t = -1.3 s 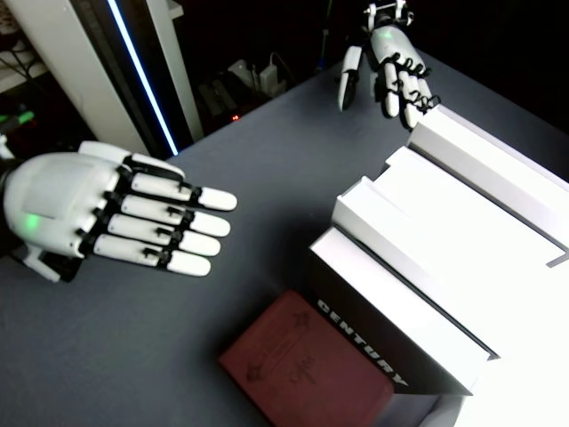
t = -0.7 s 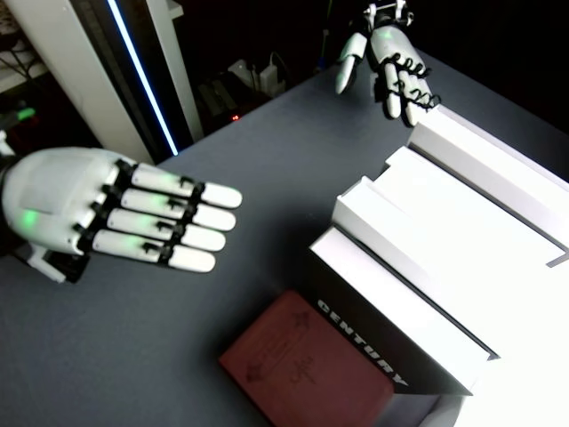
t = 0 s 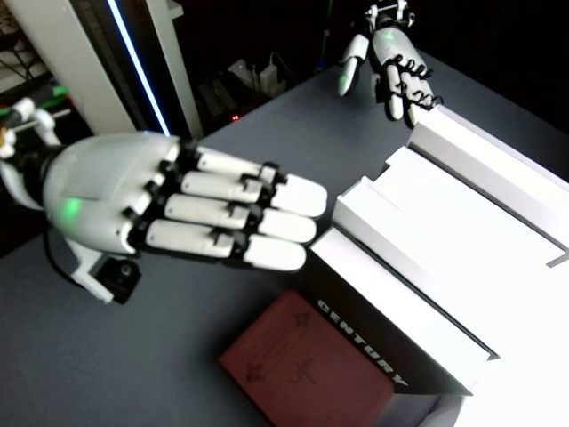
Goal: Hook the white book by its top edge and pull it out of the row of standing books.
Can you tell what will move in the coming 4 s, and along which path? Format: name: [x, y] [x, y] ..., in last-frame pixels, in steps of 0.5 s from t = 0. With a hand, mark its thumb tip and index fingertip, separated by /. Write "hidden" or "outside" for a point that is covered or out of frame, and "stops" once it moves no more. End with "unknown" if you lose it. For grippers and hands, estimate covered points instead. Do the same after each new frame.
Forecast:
white book with dark cover patch: [403, 285] [403, 285] [402, 281] [384, 259] [344, 225] [314, 222] [298, 226] stops
left robot hand: [228, 201]/[323, 195] [300, 203]/[406, 201] [293, 192]/[397, 187] [269, 168]/[369, 159] [222, 127]/[305, 130] [180, 108]/[233, 138] [153, 114]/[196, 150] [141, 132]/[182, 164] [129, 155]/[156, 185]
right robot hand: [342, 93]/[397, 117] [342, 98]/[394, 125] [341, 96]/[395, 124] [340, 95]/[397, 123] [344, 94]/[402, 119] [348, 93]/[408, 114] [350, 94]/[411, 112] [350, 92]/[413, 109] [349, 87]/[414, 104]

